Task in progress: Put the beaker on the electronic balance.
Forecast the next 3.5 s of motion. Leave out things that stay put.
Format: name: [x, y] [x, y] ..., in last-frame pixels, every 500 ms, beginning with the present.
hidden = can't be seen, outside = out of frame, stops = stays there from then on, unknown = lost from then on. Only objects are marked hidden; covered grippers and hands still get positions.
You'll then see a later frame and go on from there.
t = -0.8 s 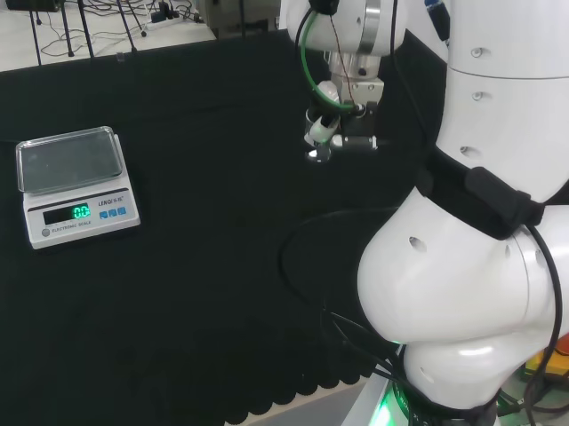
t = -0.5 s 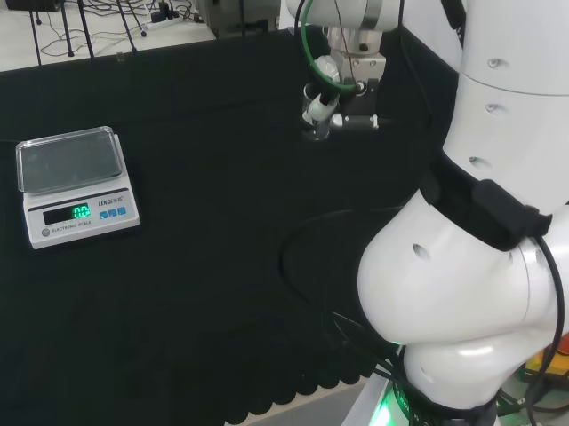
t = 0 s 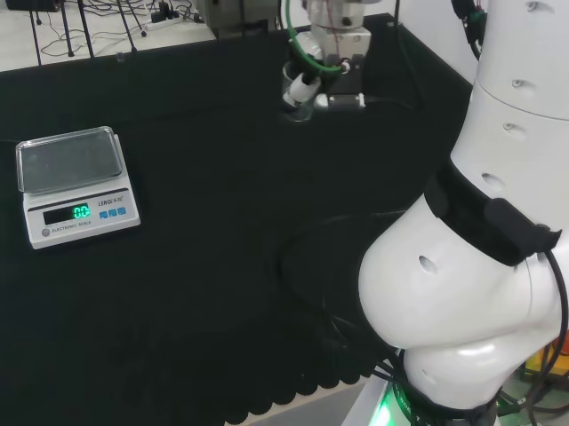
clear beaker: [298, 91] [232, 85] [167, 82] [99, 108] [70, 133] [67, 145] [67, 149] [67, 152]
robot's hand: [288, 90] [221, 84] [158, 79] [87, 101] [52, 132] [52, 142] [53, 151] [54, 153]

